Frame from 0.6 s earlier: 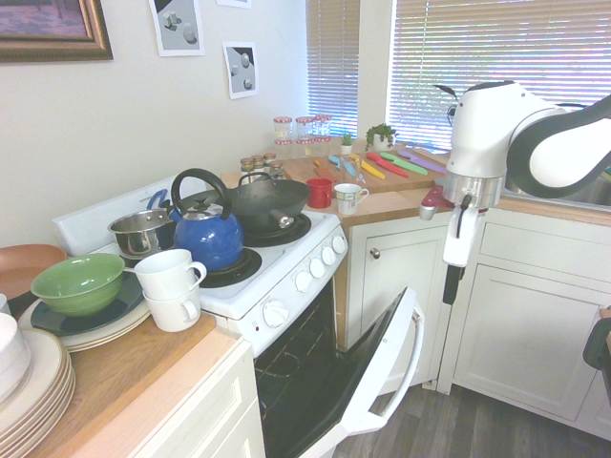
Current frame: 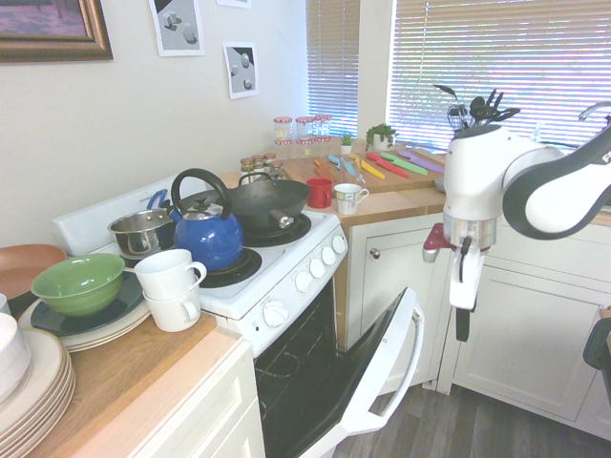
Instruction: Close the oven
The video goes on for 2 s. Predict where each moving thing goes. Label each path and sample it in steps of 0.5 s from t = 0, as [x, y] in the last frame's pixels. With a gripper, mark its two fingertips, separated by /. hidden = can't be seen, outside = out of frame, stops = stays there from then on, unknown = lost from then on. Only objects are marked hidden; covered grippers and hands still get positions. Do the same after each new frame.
white oven door: [351, 390] [351, 390] [351, 390] [348, 392] [335, 397]
robot gripper: [462, 340]/[472, 311] [432, 382]/[445, 354] [399, 383]/[414, 356] [385, 392]/[400, 365] [353, 392]/[371, 365]

